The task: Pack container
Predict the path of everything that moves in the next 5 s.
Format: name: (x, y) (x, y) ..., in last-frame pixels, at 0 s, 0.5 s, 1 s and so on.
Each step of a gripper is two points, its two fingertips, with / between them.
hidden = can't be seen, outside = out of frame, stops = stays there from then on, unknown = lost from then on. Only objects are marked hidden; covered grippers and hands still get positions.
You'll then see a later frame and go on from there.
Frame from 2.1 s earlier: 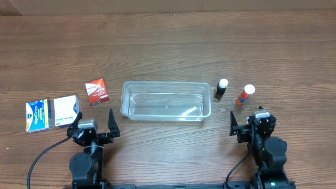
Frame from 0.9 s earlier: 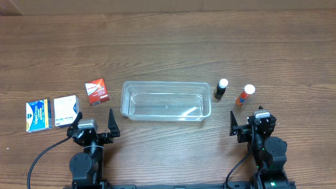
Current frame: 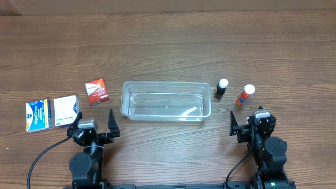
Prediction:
robot's left gripper: (81, 113)/(110, 110) (82, 113)/(110, 110) (82, 113)/(110, 110) (78, 114)/(107, 110) (71, 104)/(102, 99) stops
robot's right gripper: (232, 116)/(259, 110) (232, 116)/(260, 110) (232, 115)/(259, 112) (236, 112)/(264, 110) (239, 103)/(268, 102) (241, 91)/(272, 93) (234, 76)/(264, 77) (222, 82)/(248, 82) (217, 85)/(242, 83) (214, 86)/(236, 83) (214, 89)/(235, 87)

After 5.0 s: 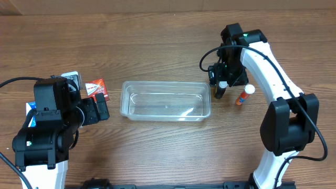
dark bottle with white cap: (221, 89) (221, 89) (221, 89) (221, 89) (213, 84) (207, 81) hidden hidden (205, 96) stops
robot's right gripper: (214, 89)/(235, 87) (217, 89)/(231, 88) (220, 89)/(229, 88) (222, 88)/(228, 88) (227, 72)/(234, 71) (205, 93)/(211, 92) (204, 98)/(209, 98) (201, 98)/(210, 97) (197, 96)/(216, 93) (240, 67)/(271, 70) (243, 88)/(270, 95)

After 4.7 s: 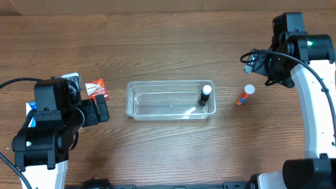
orange tube with white cap: (245, 94) (245, 94) (245, 94) (246, 96) (239, 95) (222, 94) (212, 101) (209, 104) stops
robot's right gripper: (250, 76)/(279, 83) (241, 92)/(266, 98) (244, 95)/(259, 98) (248, 96)/(255, 97) (250, 90)/(257, 91) (223, 96)/(231, 95) (215, 104)/(222, 103) (212, 105)/(219, 105) (207, 107)/(223, 105) (205, 98)/(225, 96) (256, 66)/(288, 76)

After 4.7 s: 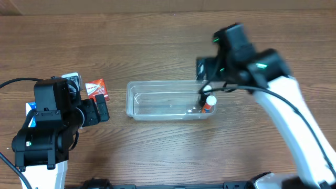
white box: hidden hidden hidden (67, 111) (67, 111) (67, 111) (68, 111) (82, 91) (97, 77) (116, 86) (135, 96)
robot's left gripper: (72, 108)/(104, 102) (68, 101)/(101, 94) (40, 107)/(70, 94) (52, 112)/(79, 105) (53, 117)/(79, 110) (57, 117)/(82, 110) (63, 119)/(82, 113) (58, 110)/(76, 103) (98, 82)/(119, 81) (126, 90)/(147, 88) (132, 97)/(153, 95)
robot's right gripper: (203, 72)/(234, 69) (267, 78)/(297, 92) (262, 82)/(292, 95) stops

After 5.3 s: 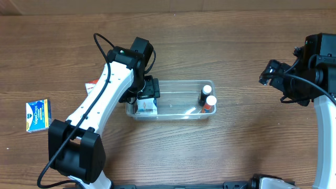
blue and yellow VapoDrops box: (38, 115) (38, 115) (38, 115) (38, 115) (38, 115) (38, 115) (38, 115) (39, 115) (42, 95) (62, 75) (135, 79)
robot's left gripper: (130, 100)/(154, 97) (116, 96)/(143, 94) (11, 113)/(41, 92) (5, 123)/(34, 108) (25, 118)/(52, 110) (22, 122)/(49, 114) (26, 120)/(52, 112) (33, 120)/(52, 115) (34, 121)/(52, 113) (56, 72)/(80, 70) (131, 82)/(153, 83)

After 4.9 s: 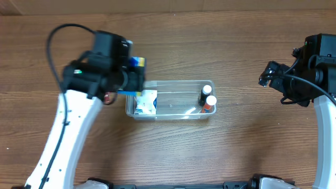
blue and yellow VapoDrops box: (131, 76) (150, 88) (164, 99) (164, 101) (167, 102) stops
small red box: (97, 92) (97, 92) (97, 92) (97, 92) (97, 92) (97, 92) (97, 92) (97, 92) (98, 92) (101, 85) (107, 68)
robot's left gripper: (120, 78)/(142, 79) (152, 95)/(172, 94) (155, 99)/(175, 97) (151, 101)/(177, 98) (144, 99)/(170, 98) (63, 77)/(91, 62) (78, 92)/(102, 83) (88, 97)/(111, 89) (91, 97)/(108, 91) (91, 98)/(106, 93) (99, 72)/(117, 68)

